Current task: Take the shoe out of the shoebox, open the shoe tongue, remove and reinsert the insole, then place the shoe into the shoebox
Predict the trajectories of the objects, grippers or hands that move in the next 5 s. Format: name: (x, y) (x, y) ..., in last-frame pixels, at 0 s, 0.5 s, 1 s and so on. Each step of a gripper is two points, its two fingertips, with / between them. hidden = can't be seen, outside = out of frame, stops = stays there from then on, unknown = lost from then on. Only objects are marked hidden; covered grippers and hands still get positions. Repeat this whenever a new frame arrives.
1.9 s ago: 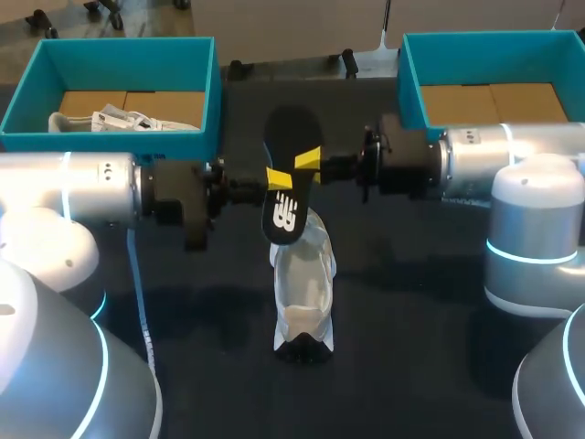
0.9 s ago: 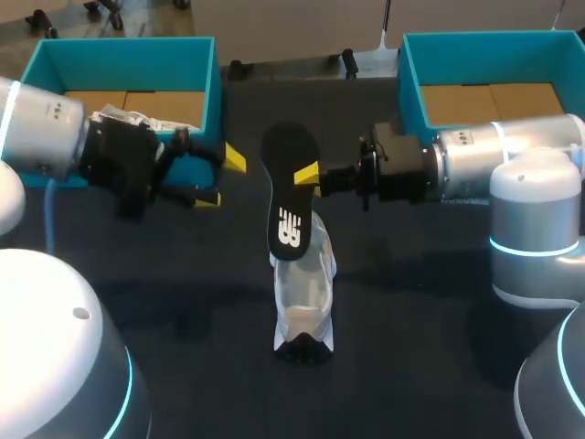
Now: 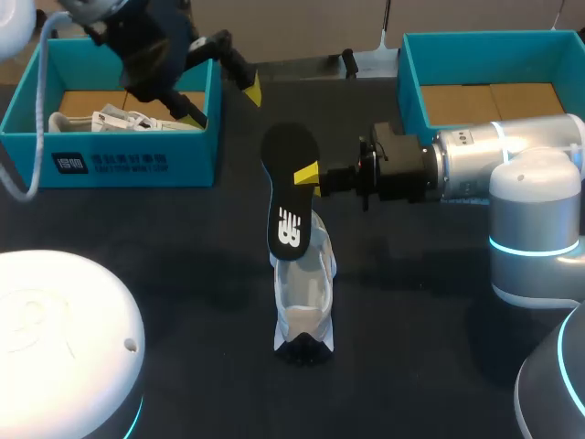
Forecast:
robot's left gripper: (257, 102)/(208, 124) (286, 87)/(234, 110) (312, 85)/(254, 102) (331, 95)/(270, 101) (330, 100)/(269, 107) (294, 114)/(238, 139) (262, 123)/(219, 158) (251, 134)/(225, 175) (242, 131)/(234, 177) (245, 140)/(246, 186) (263, 140)/(264, 187)

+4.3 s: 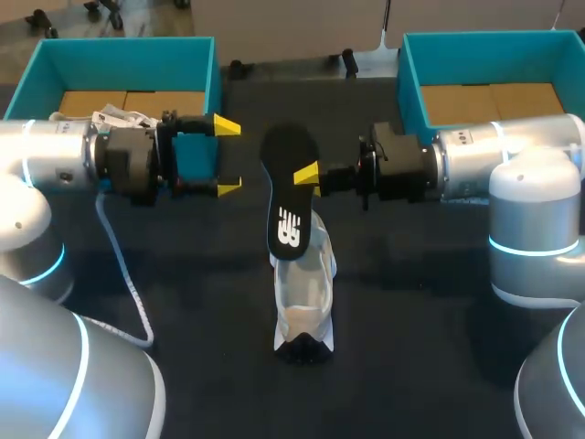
black insole with white logo: (290, 189) (289, 190) (289, 191) (289, 191) (289, 191) (289, 191) (289, 191) (289, 192) (288, 196) (269, 231) (259, 250)
robot's left gripper: (240, 134)/(241, 180) (258, 142)/(259, 189) (264, 142)/(265, 184) (274, 150)/(273, 174) (289, 155)/(287, 173) (293, 157)/(292, 172) (295, 162)/(293, 173) (294, 167)/(294, 170) (294, 170)/(293, 172) (277, 205)/(276, 208) (268, 228)/(267, 231)
robot's right gripper: (294, 182)/(295, 183) (294, 182)/(295, 183) (294, 185)/(294, 186) (293, 184)/(293, 185) (293, 184)/(294, 185) (294, 184)/(294, 185) (293, 184)/(293, 185) (293, 184)/(293, 185) (297, 170)/(301, 187) (320, 170)/(328, 184) (338, 182)/(343, 169)

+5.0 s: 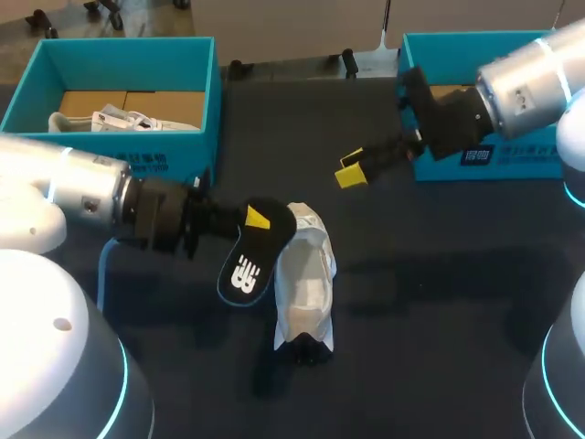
black insole with white logo: (259, 250) (256, 255) (254, 260) (253, 300) (250, 313) (253, 321) (255, 323) (255, 323) (256, 323) (257, 321) (258, 318)
robot's left gripper: (268, 228)/(267, 231) (272, 237)/(271, 241) (270, 234)/(270, 238) (280, 279)/(278, 283) (279, 291)/(278, 295) (281, 311)/(280, 315) (282, 311)/(281, 314) (283, 314)/(282, 318) (285, 311)/(284, 314) (282, 307)/(281, 310) (283, 305)/(283, 309)
robot's right gripper: (338, 182)/(343, 169) (346, 213)/(348, 179) (357, 230)/(360, 189) (356, 259)/(353, 213) (349, 263)/(344, 218) (342, 286)/(335, 240) (337, 291)/(334, 246) (345, 309)/(341, 263) (344, 312)/(340, 268) (337, 312)/(334, 268) (335, 312)/(333, 267)

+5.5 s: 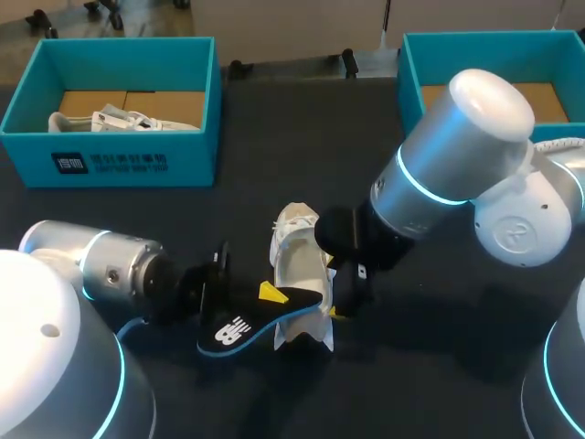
black insole with white logo: (259, 316) (267, 310) (271, 305) (271, 306) (279, 303) (284, 299) (292, 294) (299, 294) (298, 299) (298, 295) (297, 284)
robot's left gripper: (285, 304)/(285, 307) (292, 303)/(291, 307) (296, 297)/(296, 300) (291, 300)/(291, 303) (295, 296)/(295, 299) (298, 294)/(298, 297) (298, 288)/(298, 292) (307, 288)/(307, 291) (305, 285)/(305, 297) (313, 291)/(312, 295) (304, 288)/(303, 292)

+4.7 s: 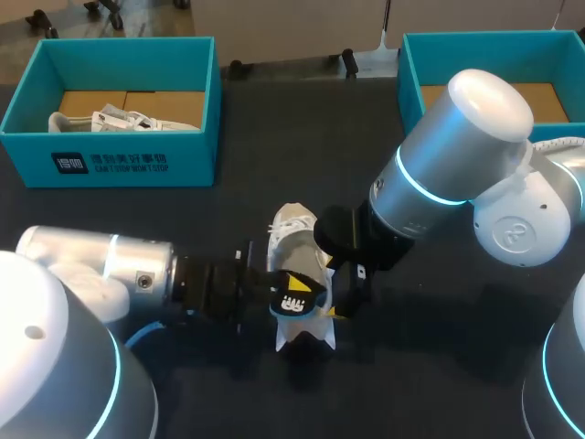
black insole with white logo: (298, 292) (297, 279) (297, 282) (296, 277) (298, 273) (298, 271) stops

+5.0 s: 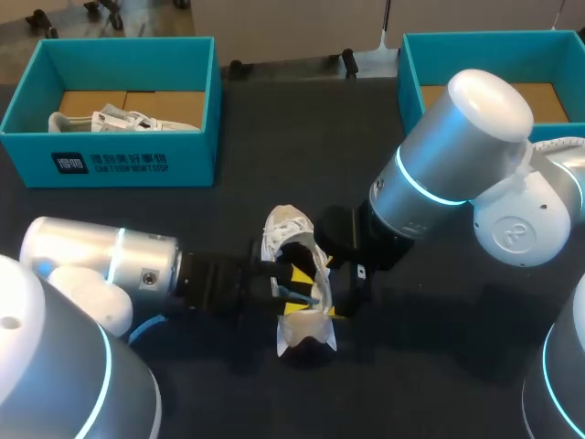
robot's left gripper: (311, 284)/(307, 303) (303, 297)/(303, 299) (309, 284)/(305, 303) (296, 287)/(292, 304) (286, 275)/(279, 291) (271, 271)/(262, 283) (259, 267)/(259, 268) (265, 260)/(265, 260) (278, 259)/(277, 259) (288, 261)/(287, 261) (291, 266)/(290, 265)
robot's right gripper: (333, 316)/(332, 271) (333, 316)/(332, 271) (333, 316)/(332, 271) (341, 309)/(341, 266) (383, 287)/(378, 245) (399, 286)/(393, 244) (399, 286)/(393, 244) (426, 277)/(421, 236) (451, 277)/(445, 237) stops

